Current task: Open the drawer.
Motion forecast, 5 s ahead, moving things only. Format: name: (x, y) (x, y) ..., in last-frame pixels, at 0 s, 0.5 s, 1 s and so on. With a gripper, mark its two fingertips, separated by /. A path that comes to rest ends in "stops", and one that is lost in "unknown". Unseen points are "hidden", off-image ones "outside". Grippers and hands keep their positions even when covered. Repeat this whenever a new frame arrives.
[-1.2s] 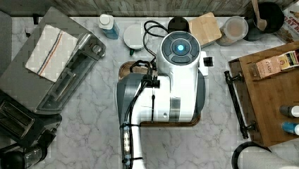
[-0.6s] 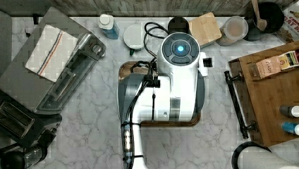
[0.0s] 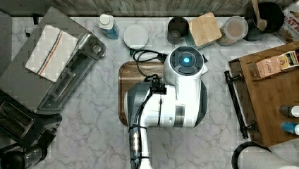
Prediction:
gripper: (183, 91)/(160, 85) (196, 96)/(175, 99) (220, 102)/(200, 106) (243, 100)/(221, 104) (243, 96)/(222, 102) (236, 98)/(217, 103) (241, 95)/(221, 100) (239, 97)/(219, 102) (238, 99)/(219, 104) (229, 109)/(209, 110) (211, 109)/(191, 111)

